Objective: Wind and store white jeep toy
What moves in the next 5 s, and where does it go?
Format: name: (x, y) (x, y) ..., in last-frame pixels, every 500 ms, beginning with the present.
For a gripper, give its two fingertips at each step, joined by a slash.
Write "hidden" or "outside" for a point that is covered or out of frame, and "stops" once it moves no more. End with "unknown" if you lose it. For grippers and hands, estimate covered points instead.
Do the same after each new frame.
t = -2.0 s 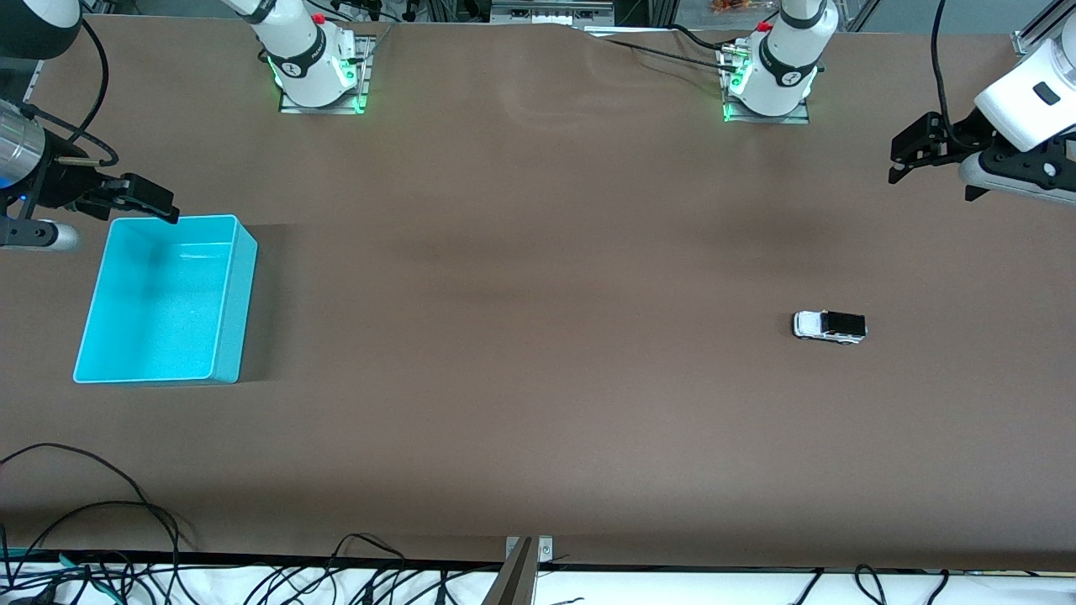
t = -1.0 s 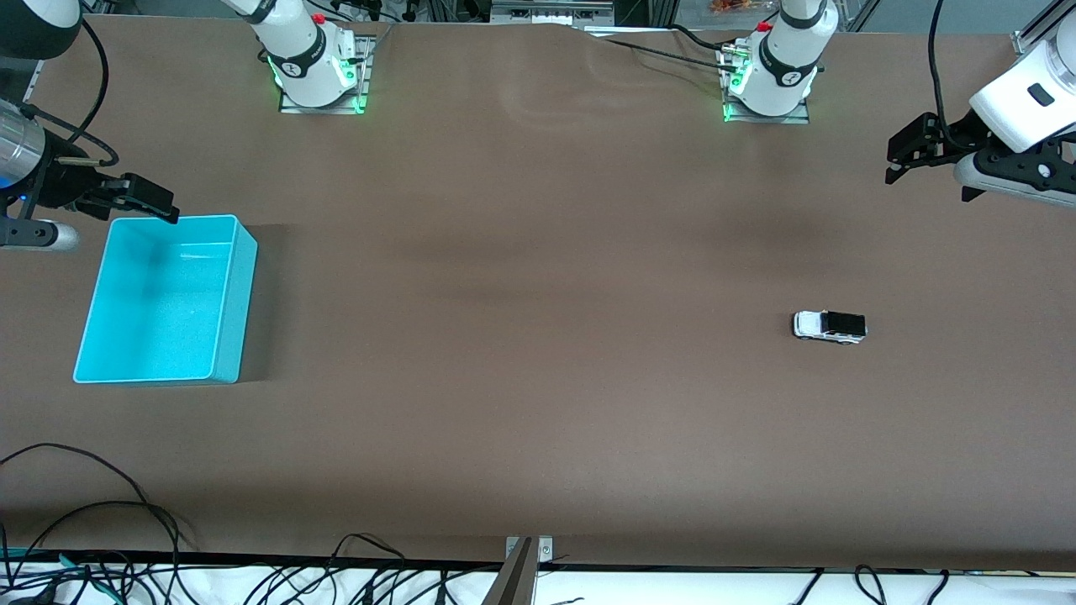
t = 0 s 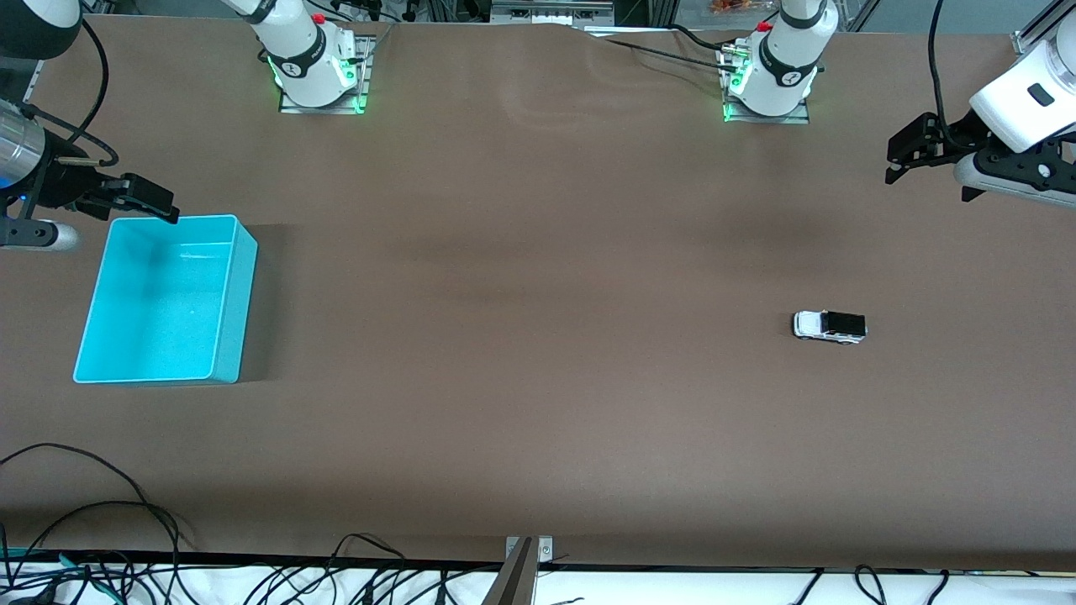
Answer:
robot's left gripper: (891, 177)/(962, 194) (891, 177)/(962, 194) (891, 177)/(961, 193) (885, 190)/(954, 194) (890, 217)/(954, 212) (893, 257)/(946, 235) (883, 294)/(919, 255) (886, 350)/(891, 303) (860, 349)/(859, 305) (850, 349)/(847, 306) (836, 346)/(833, 305)

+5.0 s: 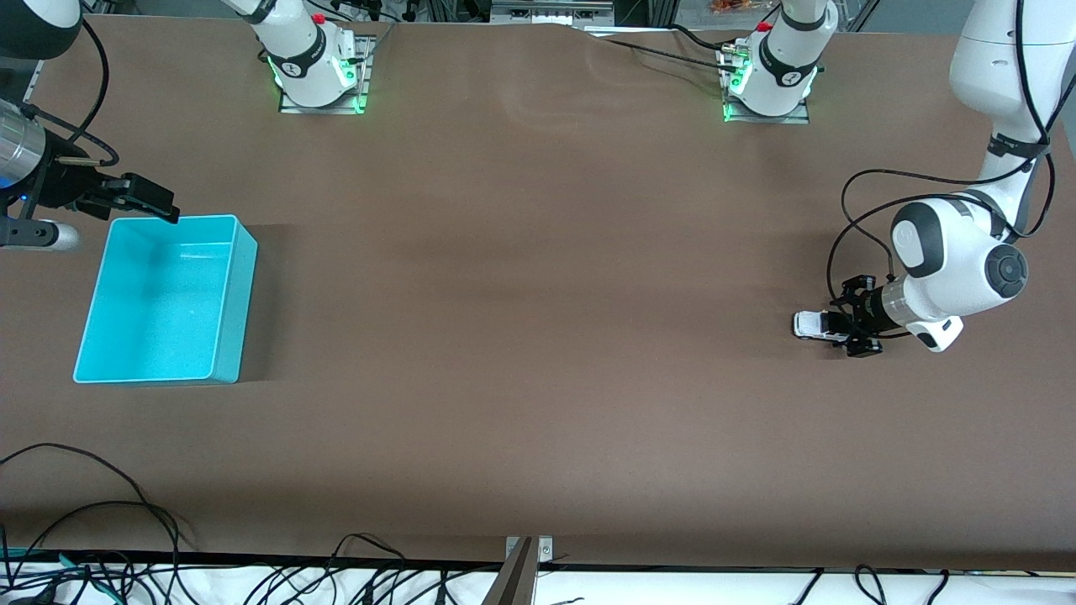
white jeep toy: (829, 326) (813, 330) (797, 334) (794, 335) (811, 333) (829, 331) (858, 328) (888, 325) (911, 321) (914, 318) (882, 315)
robot's left gripper: (835, 346)/(833, 305) (828, 339)/(826, 316) (811, 349)/(806, 326) (779, 344)/(775, 321) (793, 344)/(789, 321) (830, 343)/(826, 320) (867, 339)/(863, 316) (897, 334)/(894, 312) (917, 333)/(914, 311) (922, 330)/(918, 294) (954, 324)/(952, 280)

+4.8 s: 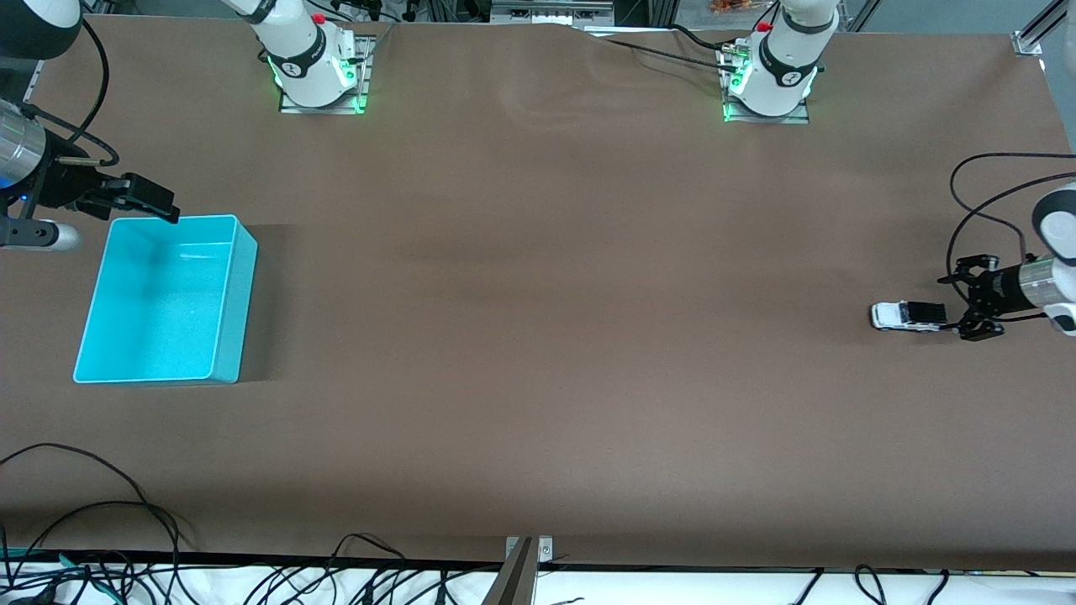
white jeep toy: (908, 316) (840, 313) (721, 308) (570, 303) (400, 299) (283, 297) stops
robot's left gripper: (943, 328)/(941, 284) (951, 322)/(952, 276) (939, 312)/(950, 263) (965, 294)/(995, 250) (984, 286)/(1033, 268) (991, 277)/(1056, 281) (969, 262)/(1044, 258) (901, 209)/(976, 208) (894, 174)/(963, 181) (900, 177)/(970, 191) (910, 189)/(980, 201)
robot's right gripper: (111, 214)/(173, 217) (111, 214)/(173, 217) (111, 214)/(173, 217) (111, 214)/(173, 217) (111, 214)/(173, 217) (109, 214)/(171, 217) (105, 212)/(168, 215) (116, 224)/(179, 213) (141, 252)/(190, 214) (187, 284)/(211, 234) (230, 292)/(243, 245)

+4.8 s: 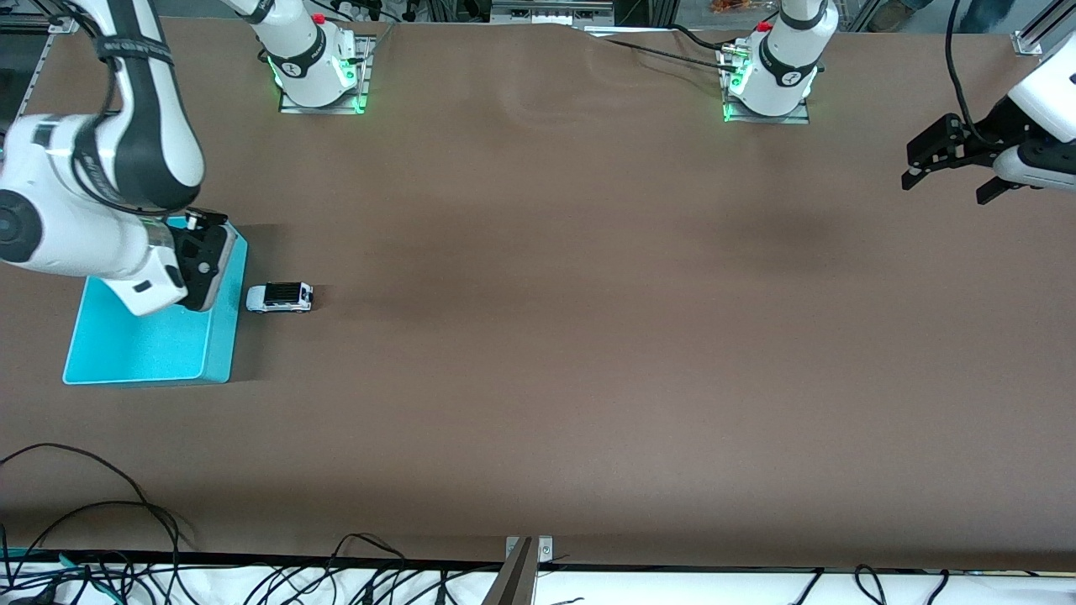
white jeep toy: (279, 297) (279, 297) (279, 297) (279, 297) (280, 298) (267, 301) (223, 291) (165, 271) (158, 258) (171, 257) (180, 262)
robot's right gripper: (214, 286)/(231, 238) (247, 298)/(256, 253) (263, 313)/(270, 271) (273, 317)/(277, 276) (281, 309)/(282, 287) (270, 314)/(271, 290) (208, 308)/(211, 281) (154, 285)/(155, 259) (154, 270)/(154, 245) (167, 268)/(168, 245) (185, 273)/(186, 251)

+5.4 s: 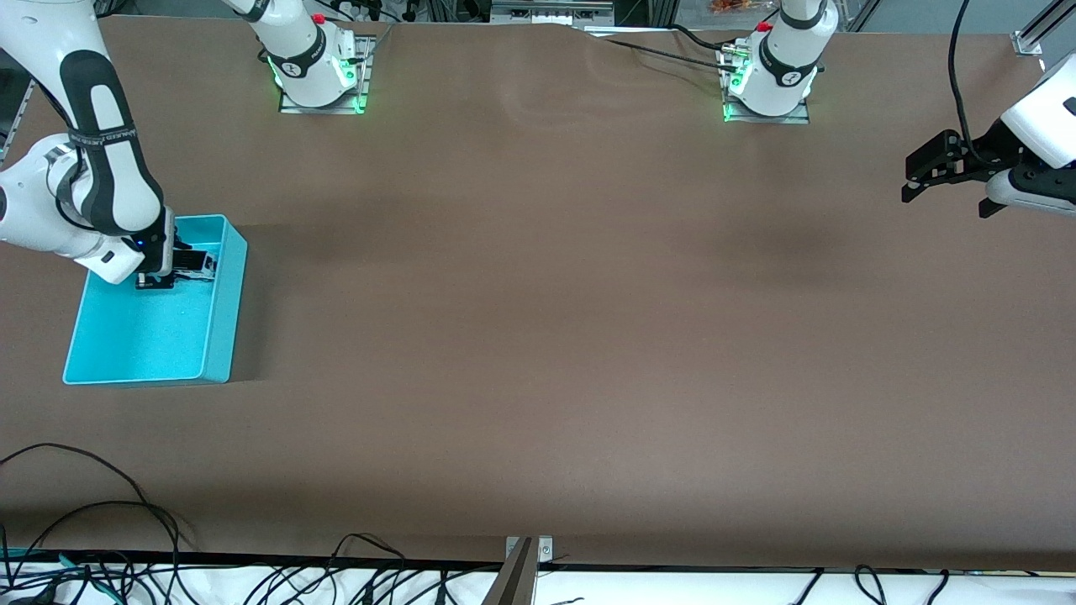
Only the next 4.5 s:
robot's right gripper: (185, 277)/(187, 249) (176, 288)/(177, 246) (146, 291)/(152, 242) (122, 277)/(146, 227) (116, 253)/(165, 219) (112, 238)/(171, 222) (115, 222)/(180, 212) (91, 204)/(158, 203) stops

